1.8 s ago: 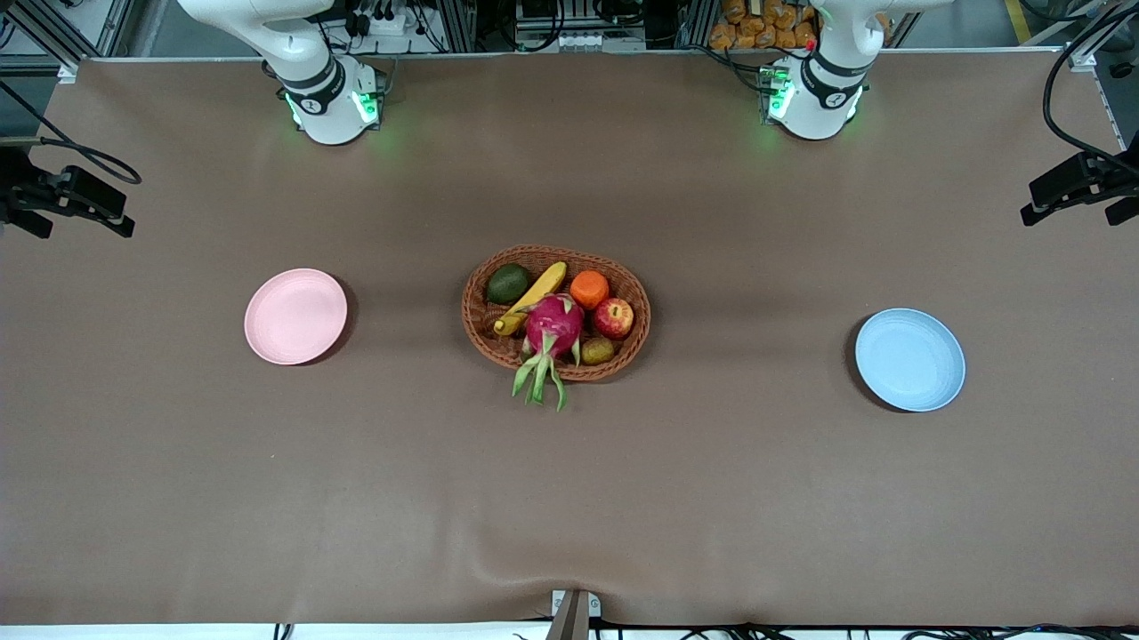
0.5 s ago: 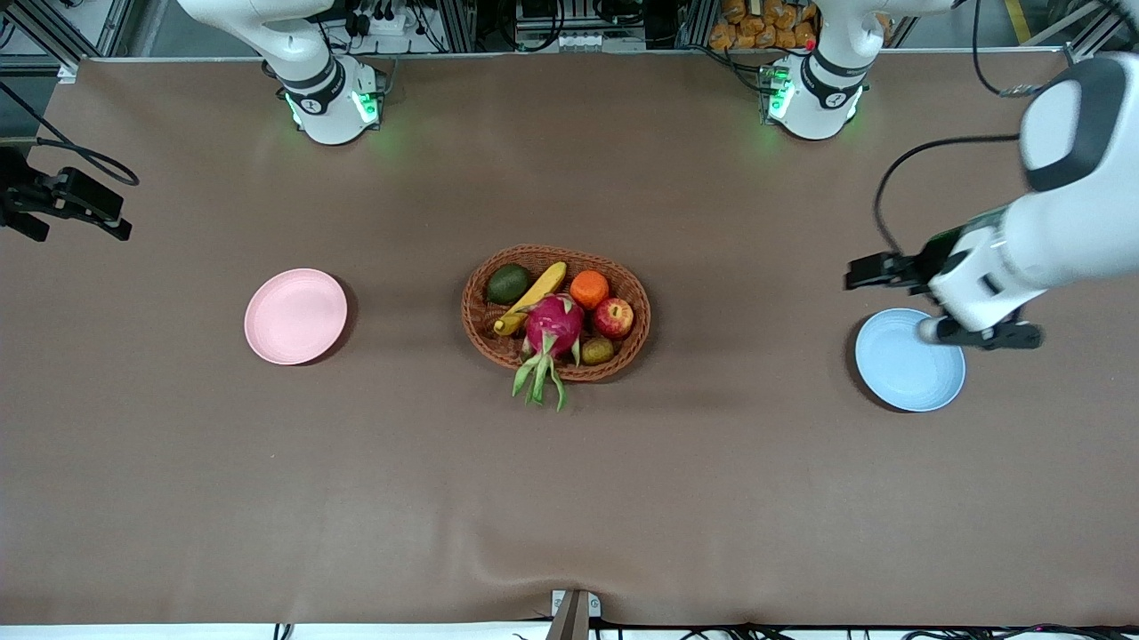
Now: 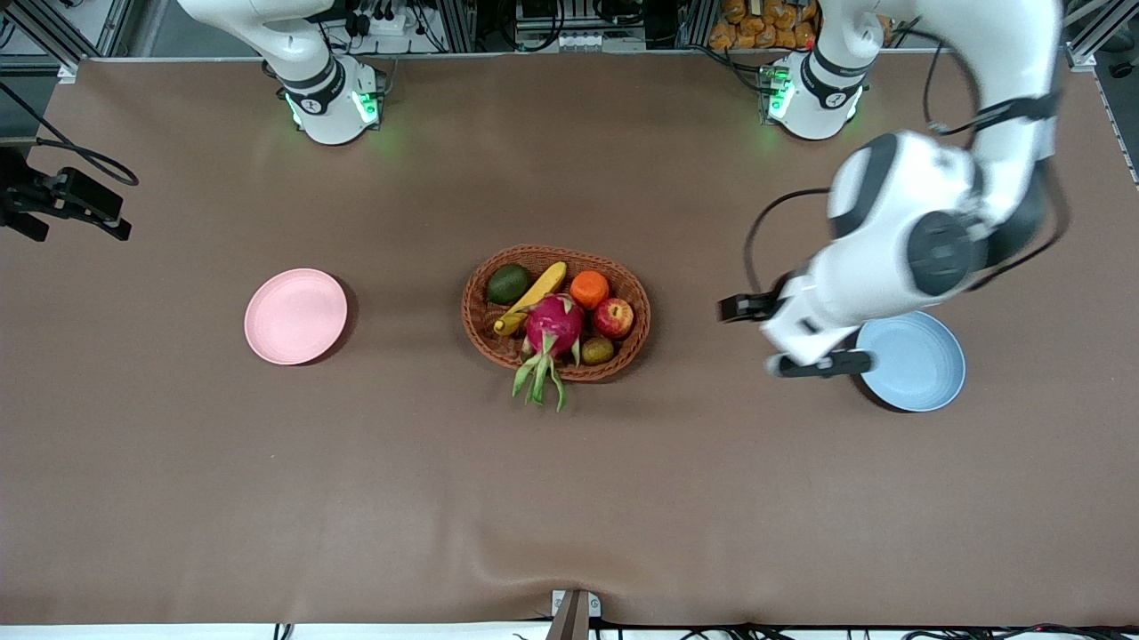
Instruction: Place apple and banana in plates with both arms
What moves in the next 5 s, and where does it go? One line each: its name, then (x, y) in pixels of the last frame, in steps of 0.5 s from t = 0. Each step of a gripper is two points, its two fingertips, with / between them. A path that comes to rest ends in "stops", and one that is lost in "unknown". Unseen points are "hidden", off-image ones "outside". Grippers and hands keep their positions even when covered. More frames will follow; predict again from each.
red apple: (612, 318) (612, 318) (612, 318) hidden hidden hidden hidden hidden hidden (858, 334) (904, 329)
robot's left gripper: (729, 317)/(785, 314) (659, 339)/(709, 331) (617, 331)/(664, 316) (599, 334)/(644, 319) (588, 327)/(631, 312) (587, 321)/(630, 307) (593, 319)/(625, 308) (619, 302)/(656, 291) (715, 322)/(757, 312) (835, 324)/(877, 320) (897, 317)/(935, 320)
robot's right gripper: (48, 234)/(125, 233) (48, 234)/(125, 233) (48, 234)/(124, 233) (48, 234)/(124, 233) (48, 234)/(124, 233) (48, 234)/(124, 233) (48, 234)/(124, 233) (47, 234)/(124, 233) (40, 233)/(117, 232) (55, 220)/(130, 217) (62, 210)/(136, 205)

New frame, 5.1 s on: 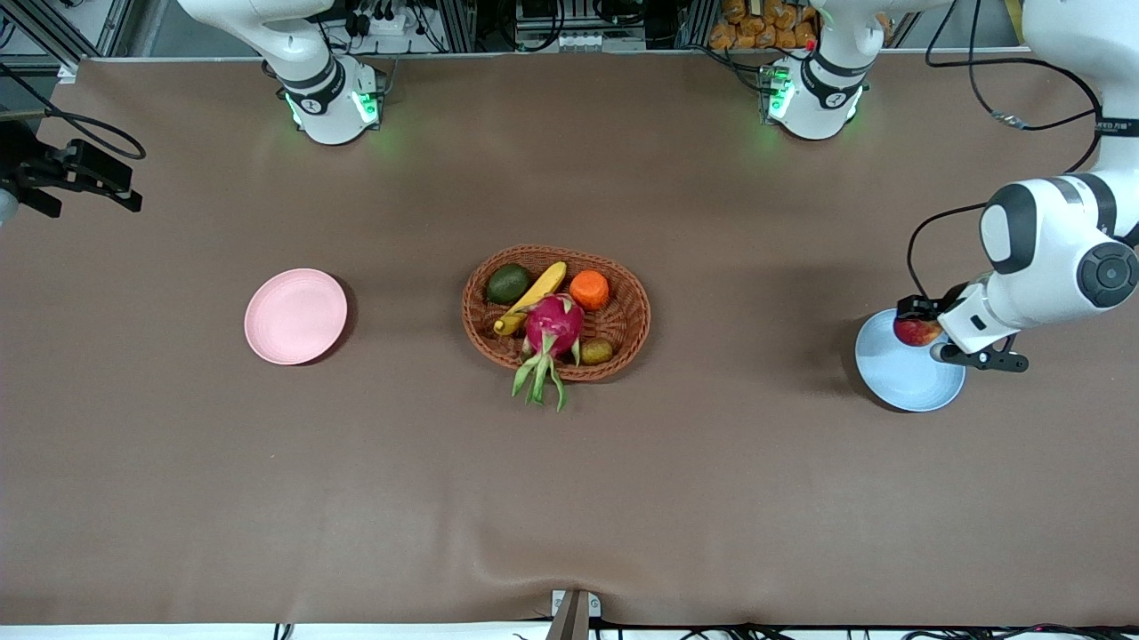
red apple: (917, 327) (922, 339) (906, 347) stops
robot's left gripper: (903, 317)/(941, 322) (911, 328)/(946, 338) (895, 335)/(929, 347) (895, 338)/(941, 355) (909, 348)/(959, 366) (925, 351)/(980, 365) (936, 317)/(1001, 317) (1010, 209)/(1080, 197) (1035, 180)/(1109, 169) (1036, 211)/(1113, 206) (1035, 211)/(1113, 206)

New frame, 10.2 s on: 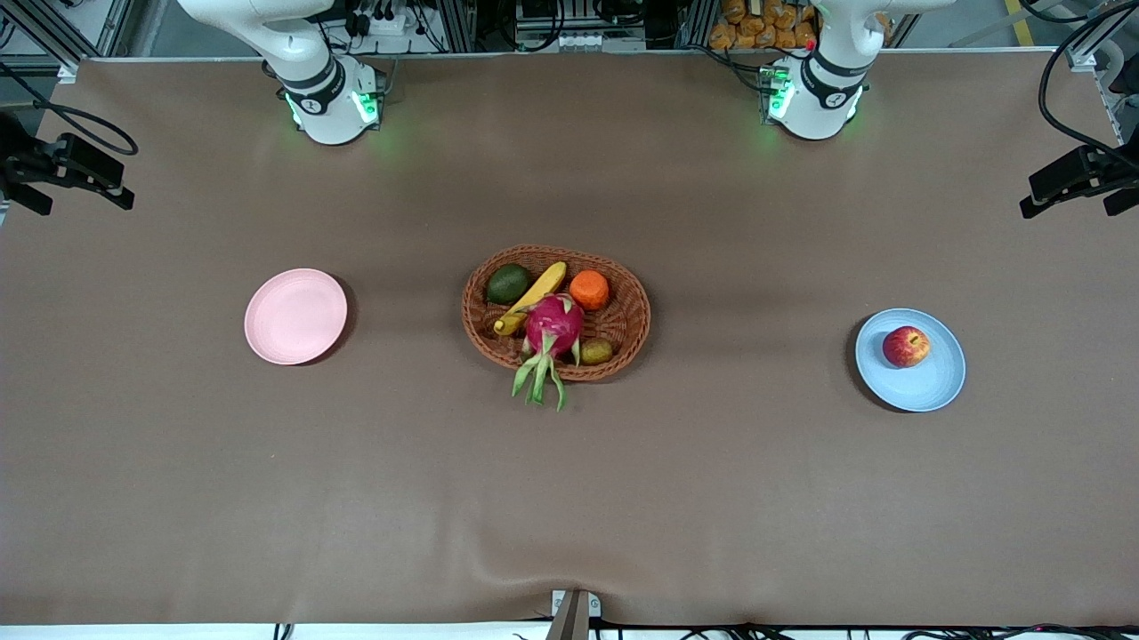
robot's right gripper: (53, 208)/(129, 202) (53, 208)/(129, 203) (48, 207)/(124, 202) (54, 208)/(129, 203) (65, 214)/(139, 209) (68, 210)/(141, 204) (279, 259)/(346, 259) (426, 303)/(470, 316) (479, 313)/(504, 330) (488, 319)/(508, 334) (495, 320)/(510, 331)

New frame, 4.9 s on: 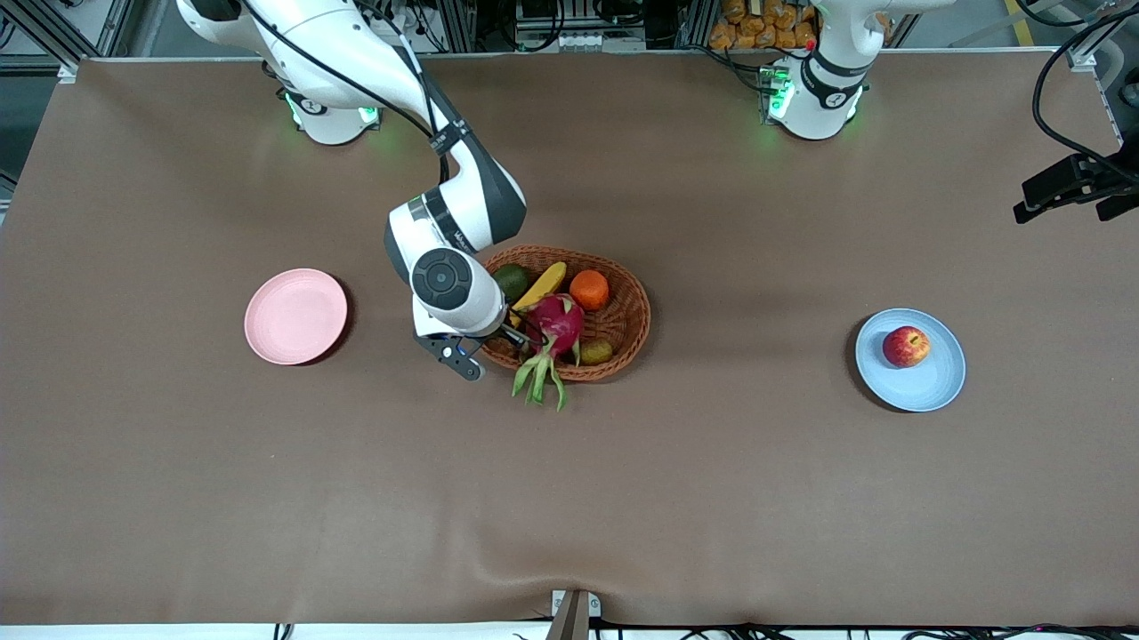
yellow banana: (532, 295) (532, 294) (533, 296) (534, 297) (532, 297) (534, 293) (448, 294) (340, 297) (276, 306) stops
robot's right gripper: (493, 321)/(508, 333) (504, 319)/(511, 324) (498, 322)/(508, 329) (497, 322)/(508, 330) (495, 324)/(504, 331) (497, 324)/(503, 329) (455, 304)/(463, 309) (308, 329)/(317, 332) (248, 343)/(257, 344) (253, 333)/(261, 334) (241, 331)/(279, 336)

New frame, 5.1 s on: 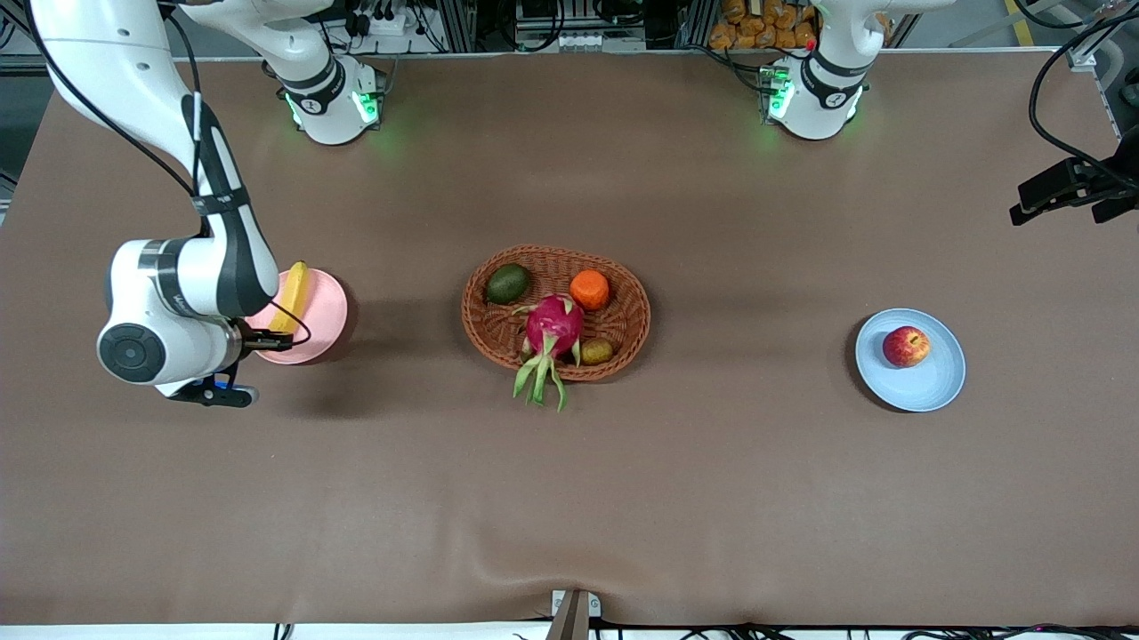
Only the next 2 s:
robot's right gripper: (238, 331)/(280, 336) (171, 307)/(233, 315) (92, 240)/(166, 245) (78, 205)/(152, 206) (66, 209)/(140, 209)

